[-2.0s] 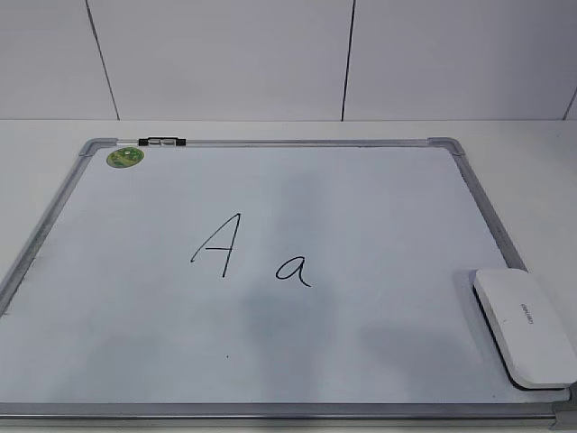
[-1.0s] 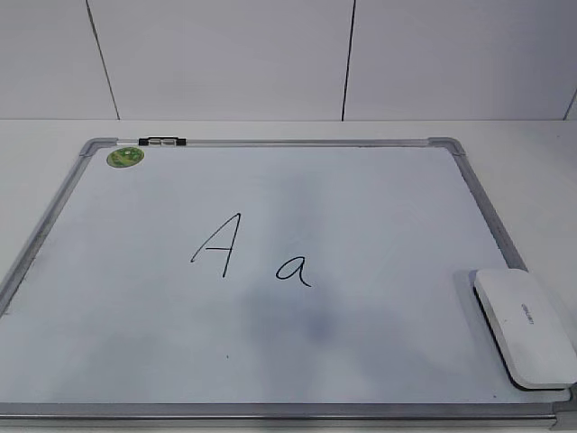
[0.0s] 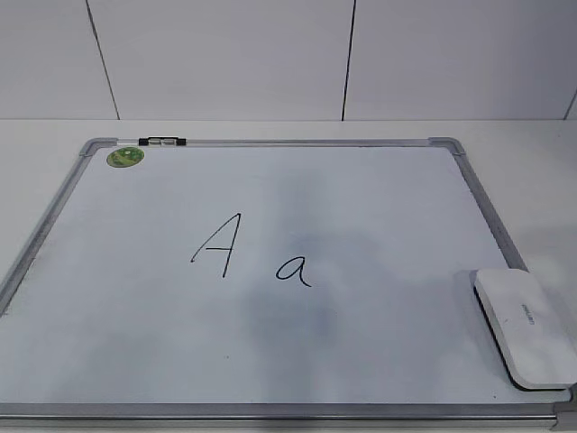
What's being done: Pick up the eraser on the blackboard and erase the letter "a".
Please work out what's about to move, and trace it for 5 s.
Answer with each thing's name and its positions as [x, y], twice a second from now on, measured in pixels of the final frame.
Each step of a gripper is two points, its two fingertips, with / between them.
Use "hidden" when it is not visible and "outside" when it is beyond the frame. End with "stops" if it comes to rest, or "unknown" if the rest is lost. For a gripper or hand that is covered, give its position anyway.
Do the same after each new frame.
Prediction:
right gripper: outside outside outside [564, 388]/[575, 389] [552, 368]/[575, 370] [537, 347]/[575, 349] [516, 341]/[575, 343] [501, 340]/[575, 342] [496, 339]/[574, 341] [494, 329]/[572, 331] [489, 326]/[565, 327]

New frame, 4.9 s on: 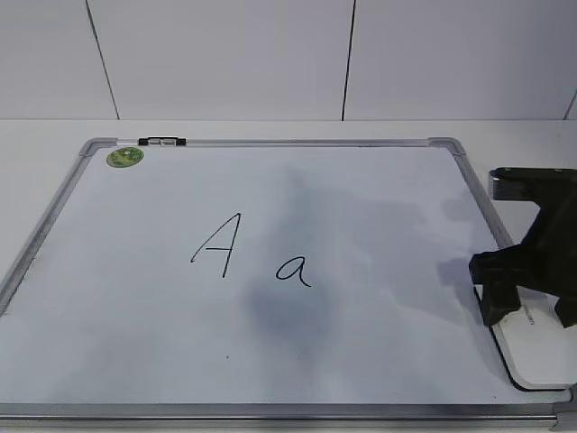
white board eraser: [526, 328] [526, 328] [526, 328] [526, 328] [530, 308] [525, 277] [498, 259] [476, 242] [470, 245] [454, 252] [438, 252]
right gripper: [489, 326]/[565, 327] [490, 329]/[566, 329] [491, 331]/[566, 330] [492, 330]/[565, 329] [495, 312]/[570, 310] [488, 281]/[565, 276] [460, 262]/[536, 249] [439, 244]/[514, 226] [433, 248]/[507, 227] [419, 255]/[491, 232] [404, 255]/[473, 232]

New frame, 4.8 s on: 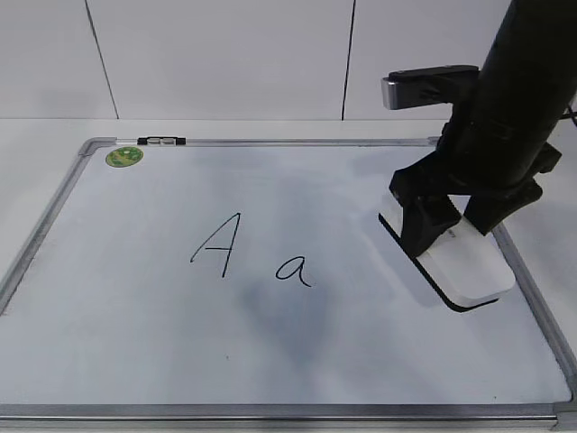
white board eraser: [447, 255] [424, 247] [400, 239] [395, 243] [389, 247] [387, 248] [385, 251] [376, 253] [366, 253] [343, 264] [329, 273]
left gripper: outside outside [0, 216]/[19, 213] [5, 231]/[27, 228] [10, 247]/[35, 243] [15, 250]/[37, 246] [21, 249]/[37, 246] stops
right gripper: [412, 258]/[483, 235] [391, 250]/[458, 229] [370, 243]/[434, 224] [364, 247]/[428, 229] [358, 252]/[422, 233] [356, 253]/[420, 235] [355, 256]/[418, 237] [348, 258]/[408, 240] [338, 258]/[395, 239] [317, 270]/[371, 244] [303, 281]/[357, 253]

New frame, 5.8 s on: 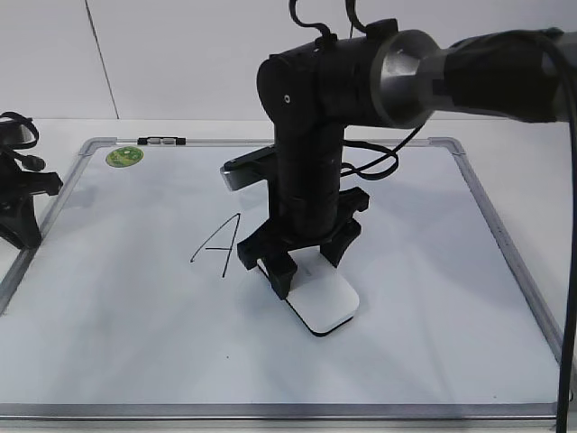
white board eraser: [308, 289] [326, 265] [344, 240] [370, 216] [428, 191] [468, 182] [479, 212] [480, 229] [484, 228] [482, 228] [480, 231]
right gripper: [282, 299]/[335, 267] [299, 273]/[355, 246] [316, 248]/[374, 226] [340, 222]/[401, 205] [397, 193]/[460, 184] [438, 183]/[500, 178] [450, 211]/[511, 207] [451, 230]/[510, 224] stops

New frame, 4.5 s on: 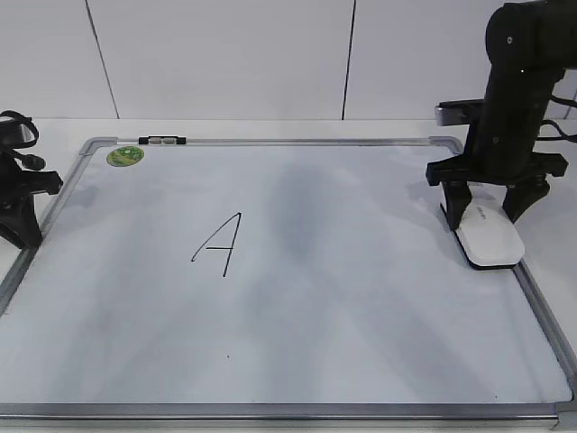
left gripper: [22, 249]/[35, 247] [21, 249]/[36, 247] [11, 236]/[35, 232] [0, 195]/[22, 190] [0, 165]/[9, 161] outside outside outside outside outside outside
right gripper: [453, 230]/[513, 223] [452, 228]/[511, 223] [453, 222]/[513, 217] [463, 186]/[523, 181] [499, 91]/[556, 87] outside outside outside outside outside outside

